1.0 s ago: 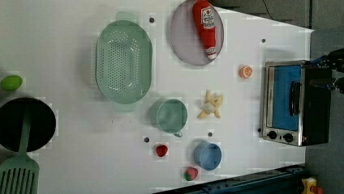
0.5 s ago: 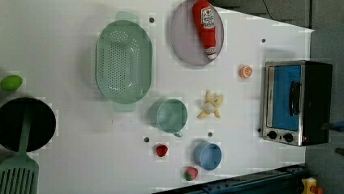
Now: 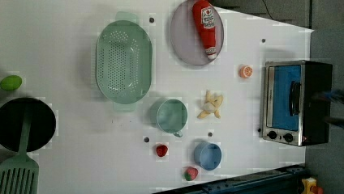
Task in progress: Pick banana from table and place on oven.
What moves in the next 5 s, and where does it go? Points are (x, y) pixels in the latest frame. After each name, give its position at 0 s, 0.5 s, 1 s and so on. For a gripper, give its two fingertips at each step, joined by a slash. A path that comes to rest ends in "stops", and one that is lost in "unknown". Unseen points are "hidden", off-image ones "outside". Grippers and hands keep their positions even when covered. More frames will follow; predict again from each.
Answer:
peeled toy banana: (211, 106) (211, 106) (211, 106) (211, 106) (211, 106) (227, 105) (283, 97) (324, 95) (339, 100) (330, 106) (322, 106)
black two-finger gripper: (312, 96)/(324, 120) (246, 97)/(261, 115) (220, 98)/(234, 114) (206, 98)/(219, 113) (204, 103)/(212, 111) (222, 102)/(228, 109) (281, 93)/(288, 103) (314, 87)/(321, 99) outside (327, 103)/(334, 113) (324, 99)/(336, 113)

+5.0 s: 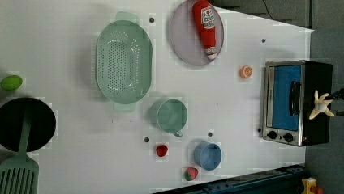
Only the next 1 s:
black two-finger gripper: (324, 99)/(336, 114) (334, 91)/(342, 113) (330, 86)/(341, 112)

